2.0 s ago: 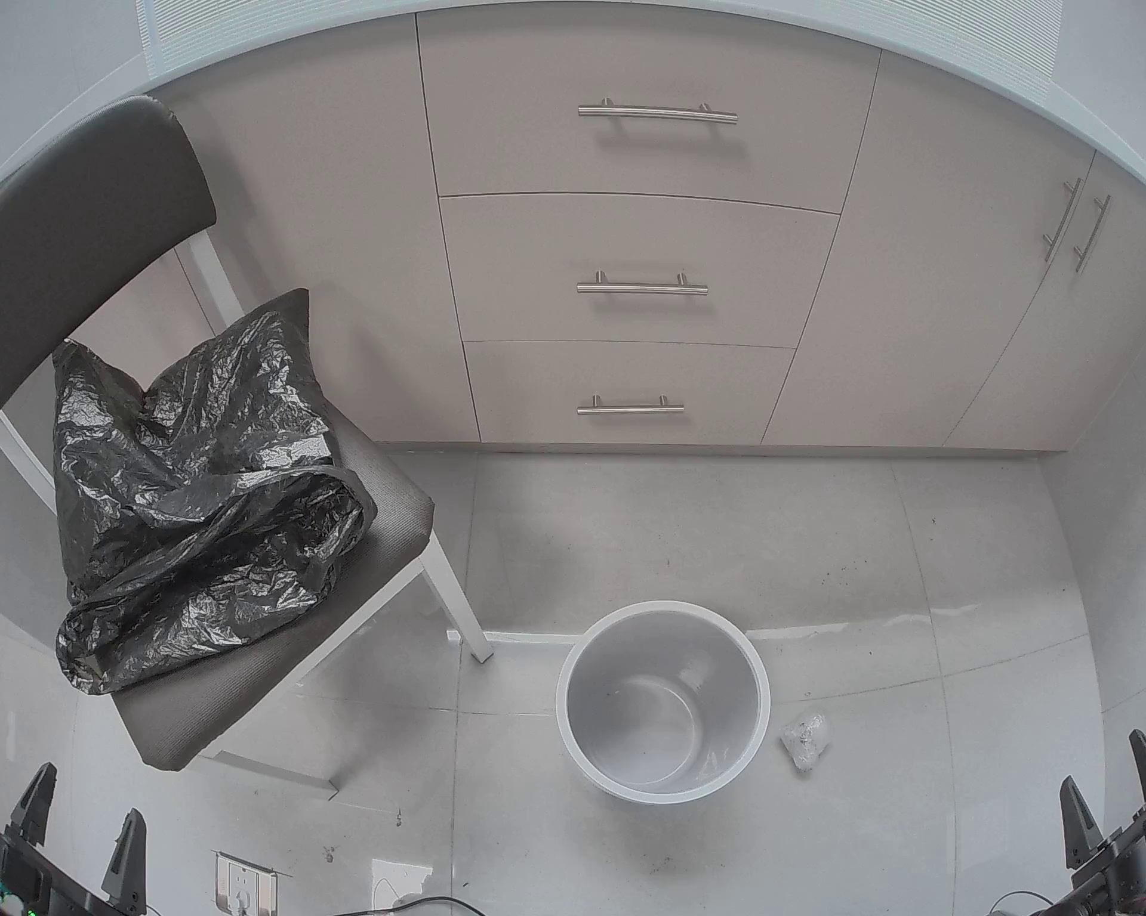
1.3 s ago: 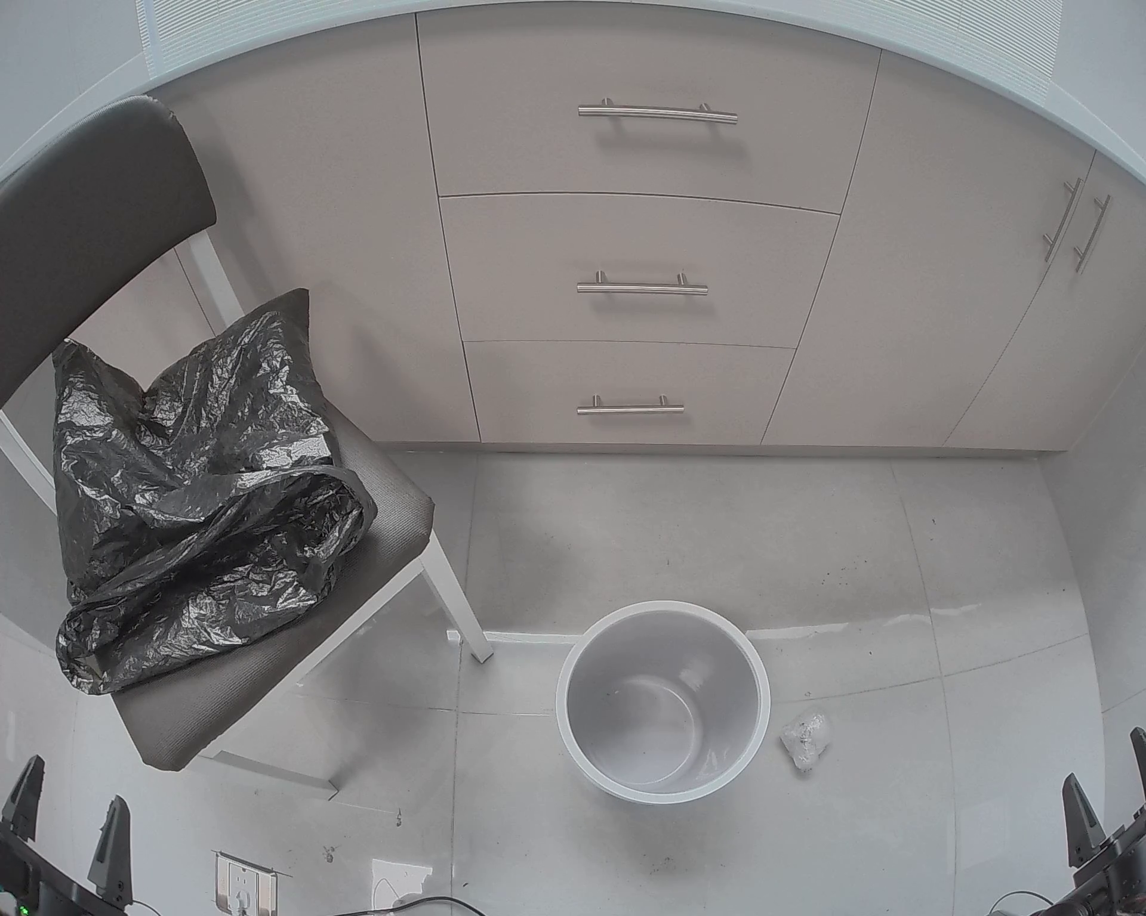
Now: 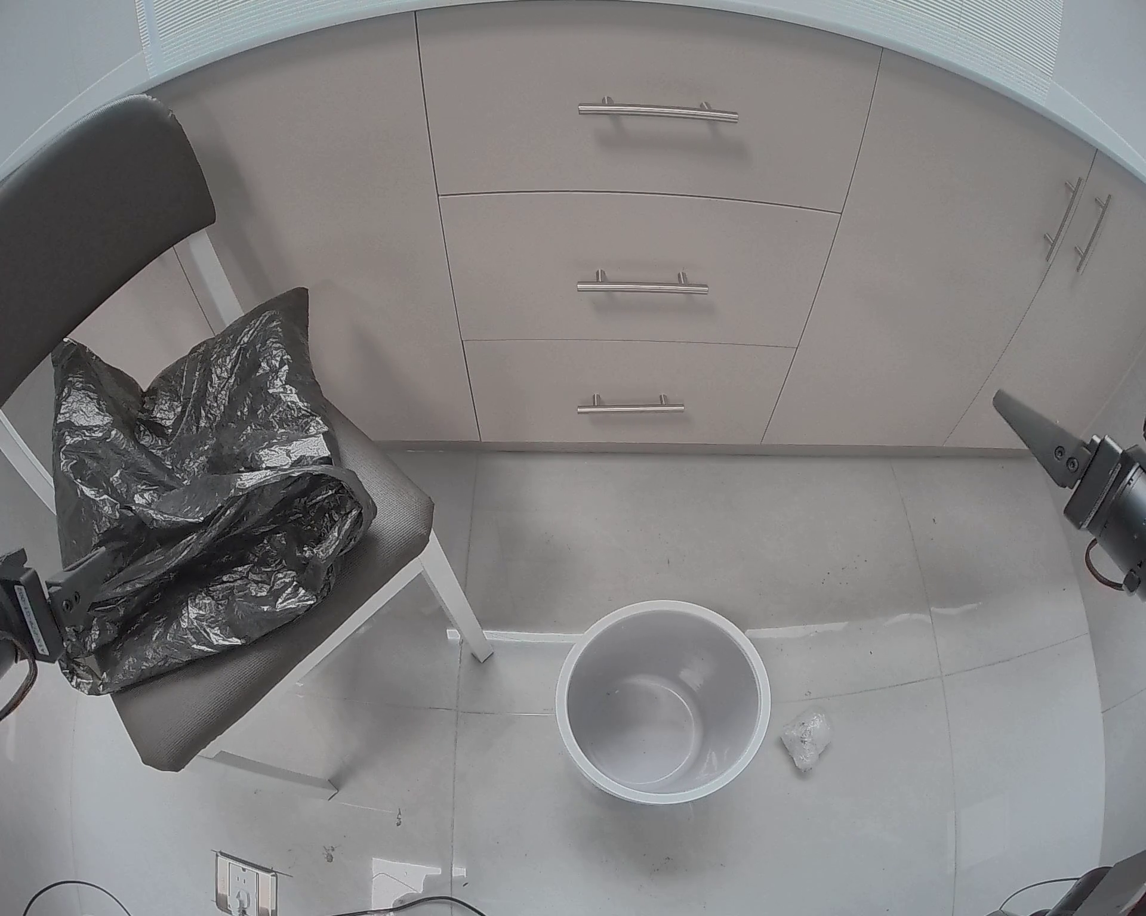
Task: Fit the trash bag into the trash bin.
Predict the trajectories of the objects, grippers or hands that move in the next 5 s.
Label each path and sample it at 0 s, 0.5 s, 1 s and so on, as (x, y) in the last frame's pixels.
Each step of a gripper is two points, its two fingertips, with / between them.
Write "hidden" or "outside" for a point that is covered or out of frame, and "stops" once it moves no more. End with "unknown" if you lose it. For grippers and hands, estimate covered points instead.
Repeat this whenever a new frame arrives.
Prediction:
robot's left gripper: (21, 556)/(99, 555) (84, 524)/(162, 552) (184, 475)/(264, 538) (236, 458)/(311, 537) (264, 452)/(334, 525) (263, 435)/(332, 497) (282, 414)/(351, 482) (281, 410)/(336, 497) (285, 382)/(340, 470) (307, 367)/(363, 457) (342, 410)/(345, 414)
robot's right gripper: (1003, 398)/(1049, 424) (995, 412)/(1043, 437) (958, 449)/(1012, 469) stops

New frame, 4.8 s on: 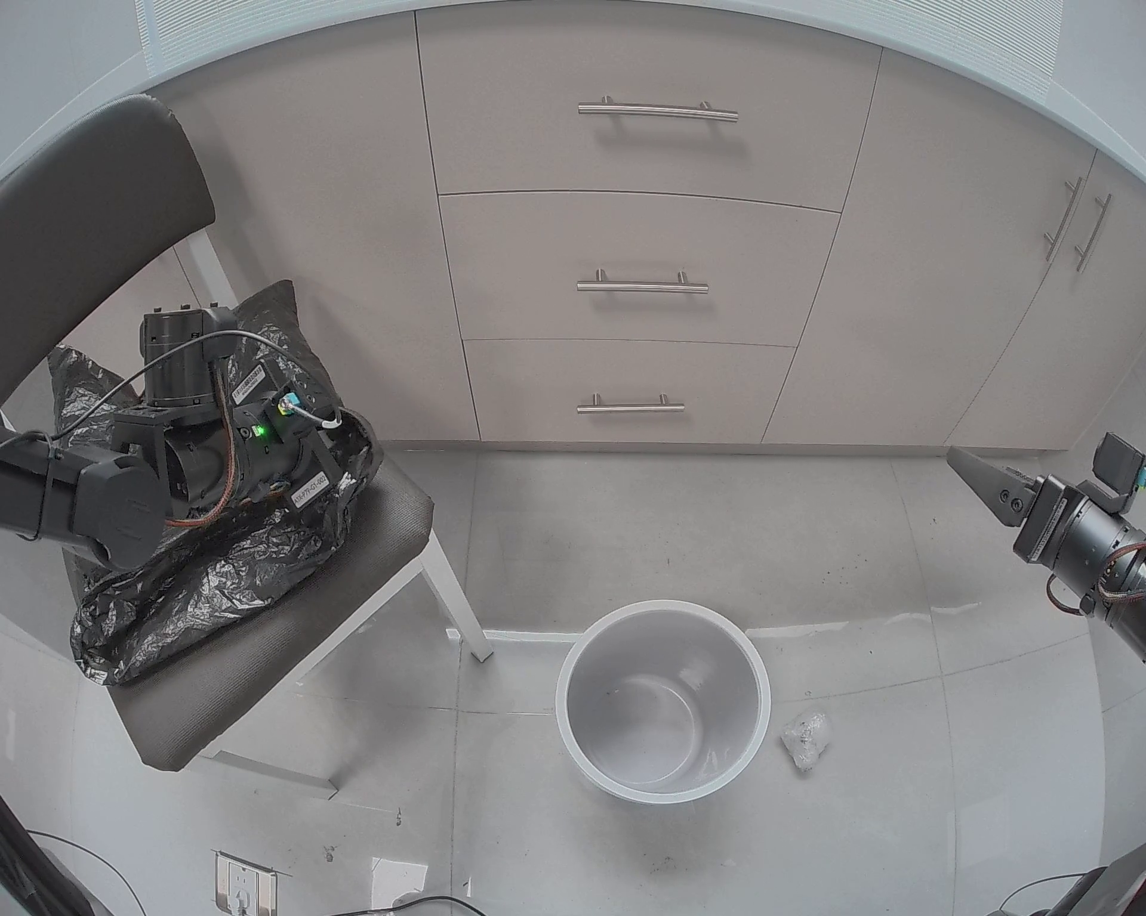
black trash bag: (209, 485) (224, 471) (394, 514) (531, 557) (534, 596) (530, 630) (489, 644) (383, 655) (230, 644) (279, 589) (459, 513)
robot's left gripper: (335, 402)/(347, 422) (362, 382)/(366, 385) (496, 325)/(502, 322) (717, 314)/(723, 310) (739, 529)/(746, 527) (664, 704)/(670, 704) (638, 676)/(645, 676) (359, 692)/(368, 692) (120, 583)/(125, 579) (291, 533)/(297, 529) (556, 404)/(563, 400)
robot's right gripper: (956, 453)/(1010, 473) (955, 456)/(1010, 475) (938, 478)/(996, 493) (877, 551)/(944, 546) (789, 663)/(863, 631) (779, 709)/(853, 658) (782, 706)/(856, 655) (786, 699)/(860, 648) stops

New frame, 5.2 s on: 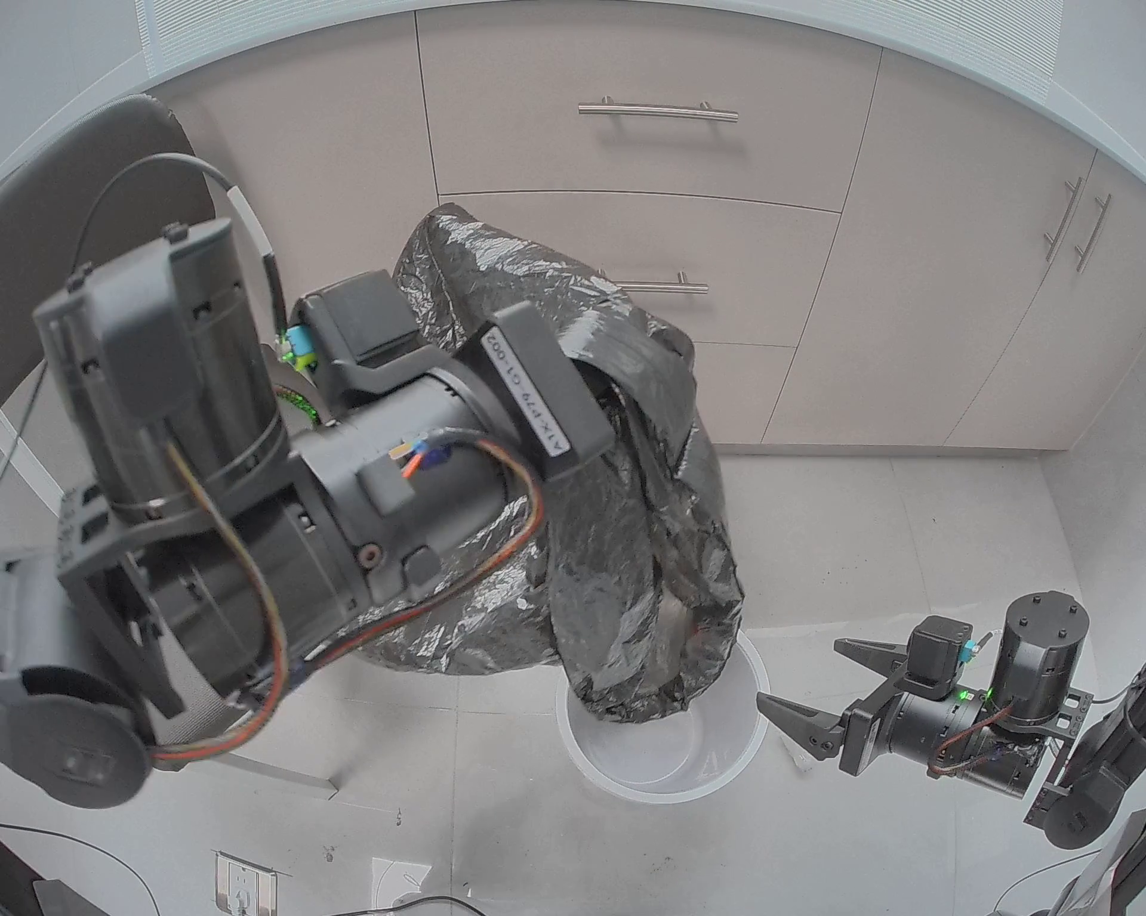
black trash bag: (552, 476) (579, 465) (603, 522) (597, 489) (601, 486) (604, 482) (619, 481) (662, 486) (730, 524) (774, 554) (779, 593)
robot's left gripper: (618, 350)/(624, 346) (685, 445)/(691, 443) (714, 430)/(720, 426) (720, 416)/(726, 412) (723, 411)/(729, 406) (722, 406)/(729, 401) (725, 416)/(731, 411) (746, 498)/(753, 495) (756, 542)/(762, 541) (761, 580)/(767, 579) (749, 595)/(755, 594)
robot's right gripper: (765, 695)/(840, 646) (728, 752)/(803, 699) (716, 757)/(790, 709) (699, 760)/(778, 707) (686, 718)/(773, 687) (668, 729)/(753, 697) (721, 699)/(725, 697) (771, 666)/(775, 663) (821, 648)/(825, 645) (870, 637)/(874, 633) (871, 639)/(875, 635)

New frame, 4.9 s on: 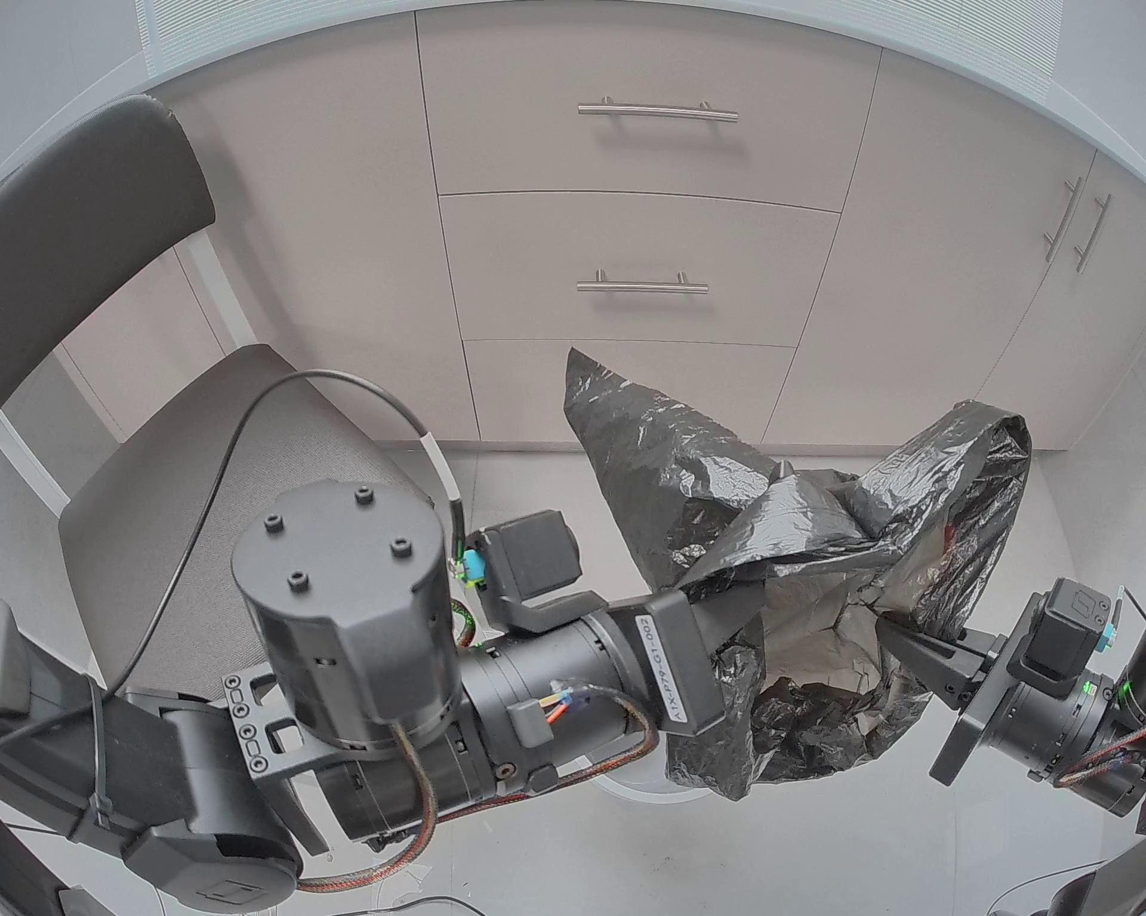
black trash bag: (788, 576) (756, 640) (718, 651) (684, 683) (681, 687) (677, 689) (672, 689) (666, 689) stops
robot's left gripper: (753, 591)/(758, 590) (704, 612)/(709, 611) (651, 634)/(655, 633) (605, 645)/(609, 644) (604, 664)/(607, 663) (599, 687)/(602, 686) (595, 696)/(598, 696) (586, 712)/(589, 712) (572, 697)/(575, 697) (572, 704)/(576, 704) (575, 709)/(578, 709)
robot's right gripper: (886, 622)/(890, 618) (816, 698)/(820, 694) (768, 699)/(772, 696) (745, 750)/(749, 747) (752, 747)/(756, 745) (757, 763)/(760, 761) (764, 764)/(768, 762) (776, 753)/(780, 751) (787, 739)/(790, 738) (795, 732)/(799, 731) (759, 747)/(831, 713)

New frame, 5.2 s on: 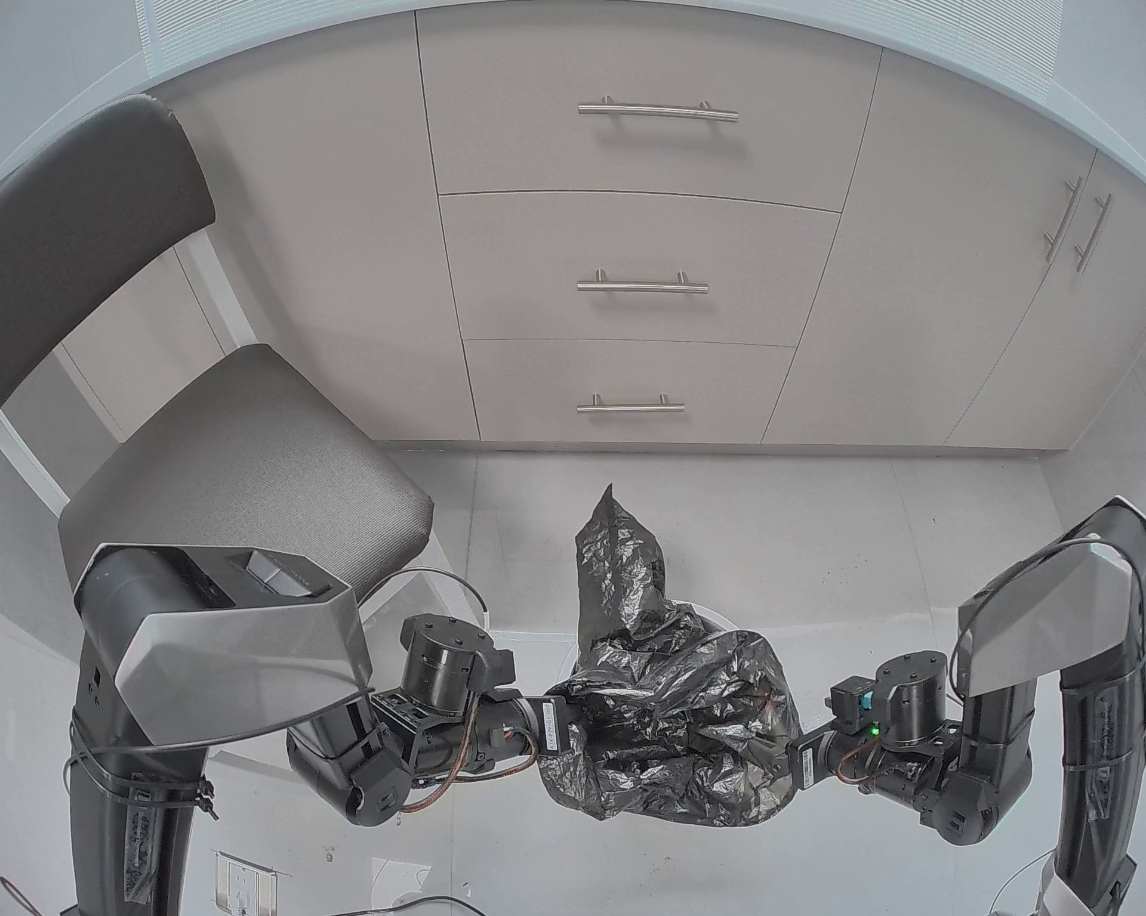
black trash bag: (657, 691) (659, 691) (661, 691) (661, 691) (661, 691) (661, 692) (664, 700) (666, 721) (665, 729) stops
robot's right gripper: (757, 741)/(830, 705) (695, 633)/(784, 591) (595, 550)/(686, 518) (585, 537)/(670, 510) (583, 562)/(665, 533) (602, 554)/(640, 541) (629, 577)/(633, 575) (637, 638)/(640, 636) (630, 679)/(633, 677) (619, 675)/(631, 669) (599, 671)/(674, 638)

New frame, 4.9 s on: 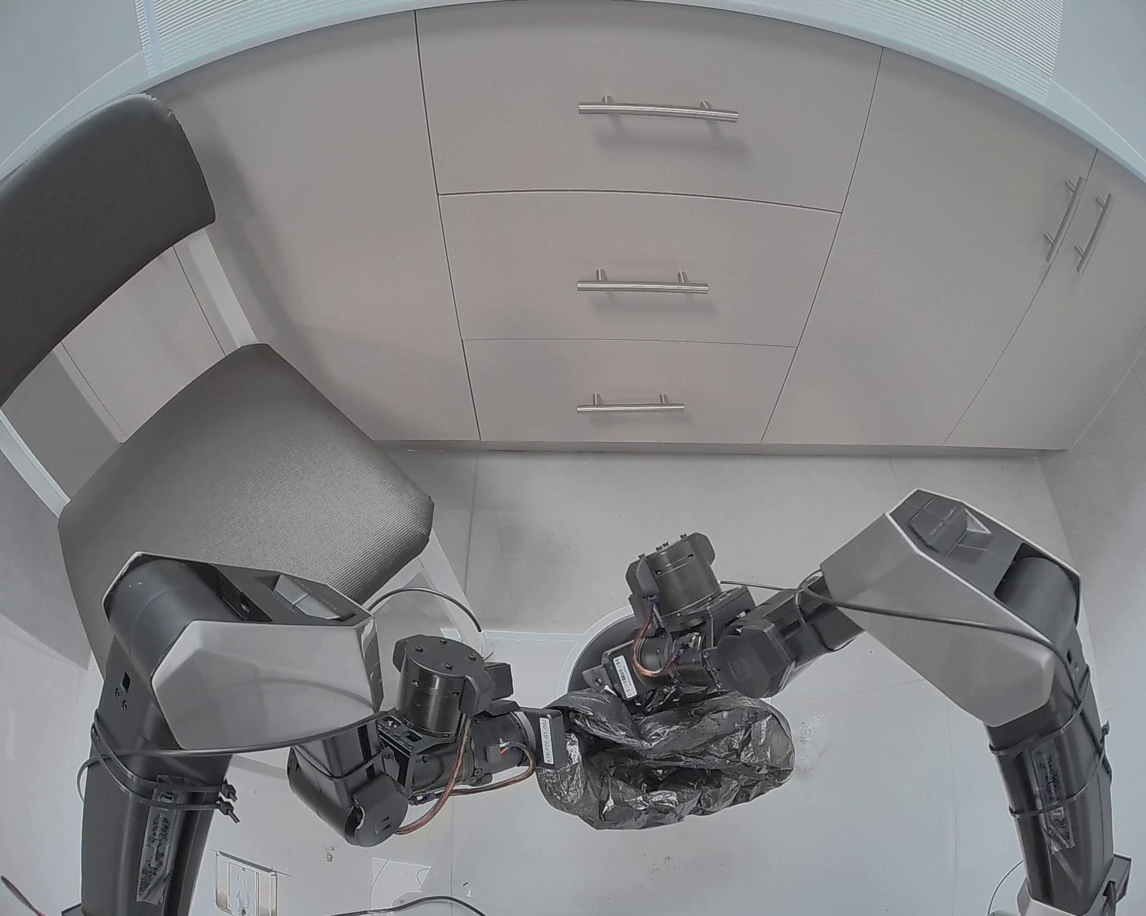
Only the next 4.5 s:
robot's left gripper: (576, 712)/(579, 713) (576, 710)/(579, 710) (575, 691)/(579, 691) (570, 684)/(573, 684) (572, 681)/(575, 681) (571, 682)/(575, 682) (572, 681)/(575, 681) (572, 682)/(575, 682) (572, 704)/(576, 704) (575, 708)/(578, 708)
robot's right gripper: (593, 674)/(668, 641) (619, 668)/(700, 632) (623, 734)/(709, 680) (633, 746)/(718, 692) (654, 713)/(736, 668) (669, 731)/(745, 682) (674, 721)/(741, 681) (703, 699)/(706, 697) (707, 671)/(711, 669) (722, 617)/(725, 616)

